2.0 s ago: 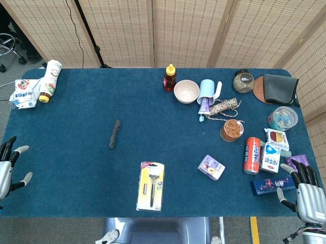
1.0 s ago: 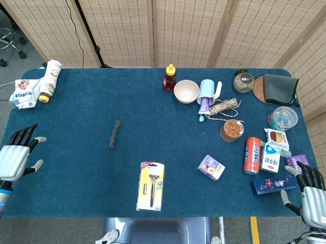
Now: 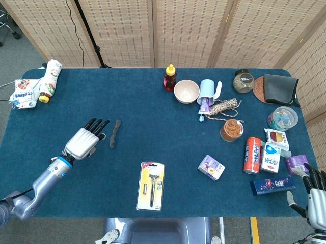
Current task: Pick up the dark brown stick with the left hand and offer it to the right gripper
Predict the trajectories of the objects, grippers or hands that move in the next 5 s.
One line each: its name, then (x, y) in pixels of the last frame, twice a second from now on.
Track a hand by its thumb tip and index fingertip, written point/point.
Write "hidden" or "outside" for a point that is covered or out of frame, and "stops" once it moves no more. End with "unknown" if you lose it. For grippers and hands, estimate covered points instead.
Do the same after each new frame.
dark brown putty stick: (115, 134) (115, 134) (115, 134) (115, 134) (116, 135) (110, 142) (106, 145) (108, 146) stops
left robot hand: (95, 148)/(105, 137) (107, 147)/(113, 137) (113, 146)/(118, 137) (115, 144)/(120, 136) (116, 143)/(122, 136) (110, 150)/(115, 142) (107, 152)/(111, 144) (109, 154)/(119, 137) (102, 149)/(110, 135) (95, 145)/(102, 135) (99, 144)/(104, 135)
right robot hand: (289, 192)/(292, 169) (291, 193)/(295, 171) (293, 195)/(298, 173) (295, 196)/(300, 174) (295, 196)/(300, 174) (294, 196)/(298, 173) (296, 197)/(300, 175) (296, 198)/(300, 175) stops

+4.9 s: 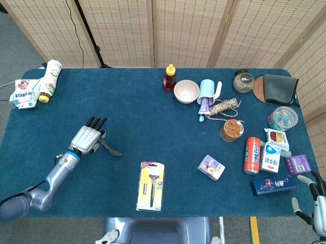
dark brown putty stick: (109, 147) (109, 147) (110, 147) (110, 147) (109, 146) (108, 142) (114, 137) (127, 128) (144, 125) (159, 130) (166, 134)
left robot hand: (98, 144)/(104, 135) (99, 144)/(104, 136) (101, 143)/(105, 136) (101, 143)/(105, 137) (101, 141)/(104, 135) (100, 135)/(103, 131) (105, 128)/(108, 124) (119, 119)/(122, 115) (135, 115)/(138, 111) (150, 119)/(153, 115) (159, 123)/(162, 119)
right robot hand: (294, 198)/(298, 176) (294, 198)/(298, 176) (296, 199)/(300, 177) (296, 199)/(301, 177) (291, 195)/(295, 175) (277, 185)/(277, 166) (254, 170)/(252, 154) (229, 155)/(226, 142) (209, 161)/(207, 143) (197, 160)/(195, 147) (191, 155)/(190, 147)

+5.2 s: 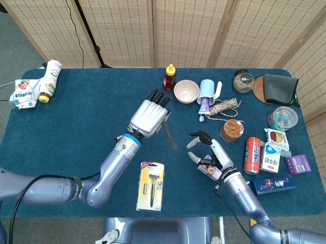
dark brown putty stick: (169, 135) (173, 137) (176, 139) (179, 140) (180, 140) (180, 140) (180, 141) (180, 141) (180, 141) (180, 141) (178, 138)
left robot hand: (162, 125)/(166, 120) (167, 127)/(170, 122) (172, 128)/(175, 123) (176, 129)/(179, 124) (177, 129)/(180, 125) (178, 130)/(181, 125) (177, 130)/(181, 125) (177, 131)/(180, 126) (176, 130)/(180, 125) (175, 129)/(178, 124) (169, 123)/(173, 118)
right robot hand: (189, 153)/(187, 147) (187, 156)/(185, 147) (184, 155)/(182, 146) (182, 155)/(181, 146) (182, 156)/(181, 145) (181, 156)/(182, 146) (180, 156)/(183, 147) (180, 156)/(183, 148) (181, 156)/(183, 148) (182, 156)/(184, 149) (185, 157)/(186, 150)

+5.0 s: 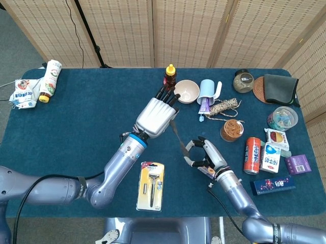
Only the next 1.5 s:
dark brown putty stick: (178, 138) (176, 133) (169, 129) (162, 127)
left robot hand: (169, 123)/(173, 118) (158, 113)/(162, 108) (142, 105)/(145, 100) (127, 100)/(129, 95)
right robot hand: (185, 157)/(186, 150) (189, 158)/(191, 152) (192, 159)/(193, 153) (194, 160)/(195, 154)

